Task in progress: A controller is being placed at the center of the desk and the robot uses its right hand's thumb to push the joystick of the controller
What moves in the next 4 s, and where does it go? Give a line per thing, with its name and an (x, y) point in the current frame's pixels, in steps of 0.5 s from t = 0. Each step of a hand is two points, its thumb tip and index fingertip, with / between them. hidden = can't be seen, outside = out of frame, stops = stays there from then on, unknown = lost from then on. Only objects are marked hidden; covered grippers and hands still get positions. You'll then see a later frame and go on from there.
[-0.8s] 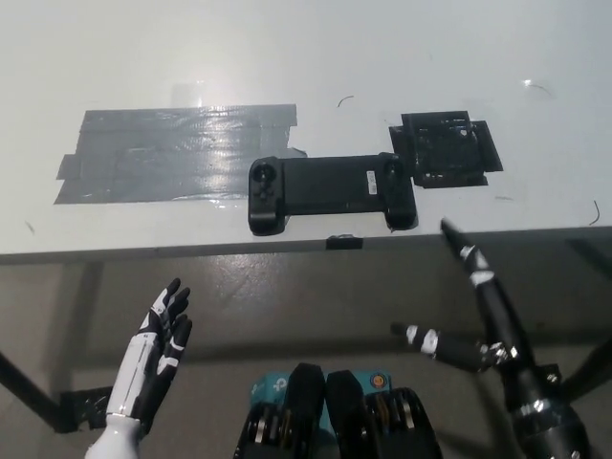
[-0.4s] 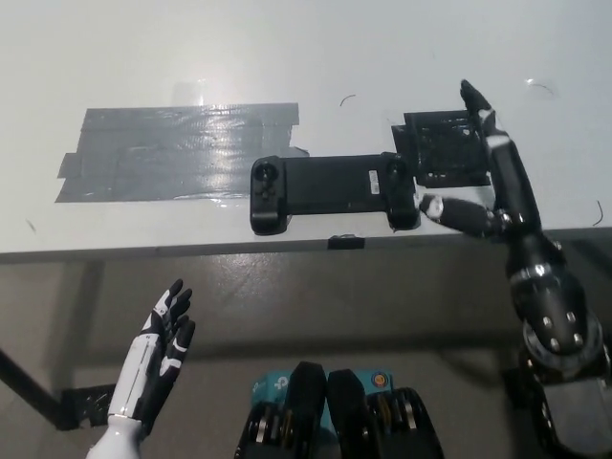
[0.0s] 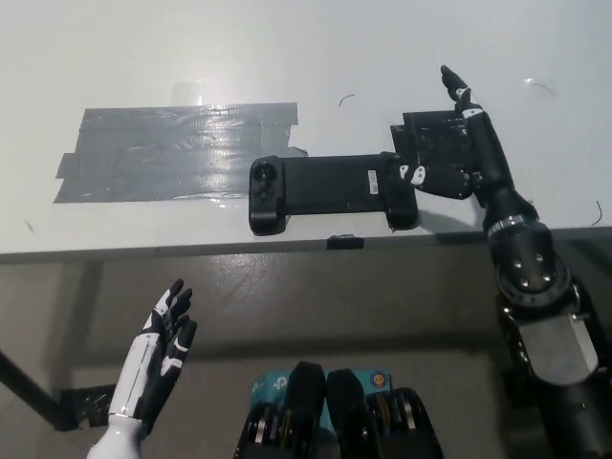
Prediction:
left robot hand: (193, 323)/(181, 281) (193, 317)/(181, 274) (192, 311)/(181, 267) (192, 309)/(181, 265) (191, 303)/(181, 259) (191, 298)/(181, 253) (191, 296)/(182, 251) (193, 308)/(180, 262) (196, 322)/(178, 278)
right robot hand: (395, 171)/(444, 68) (386, 171)/(436, 82) (380, 171)/(430, 93) (383, 164)/(433, 93) (408, 139)/(441, 81) (398, 91)/(461, 31) (385, 133)/(471, 22) (391, 294)/(456, 178) (390, 356)/(439, 253)

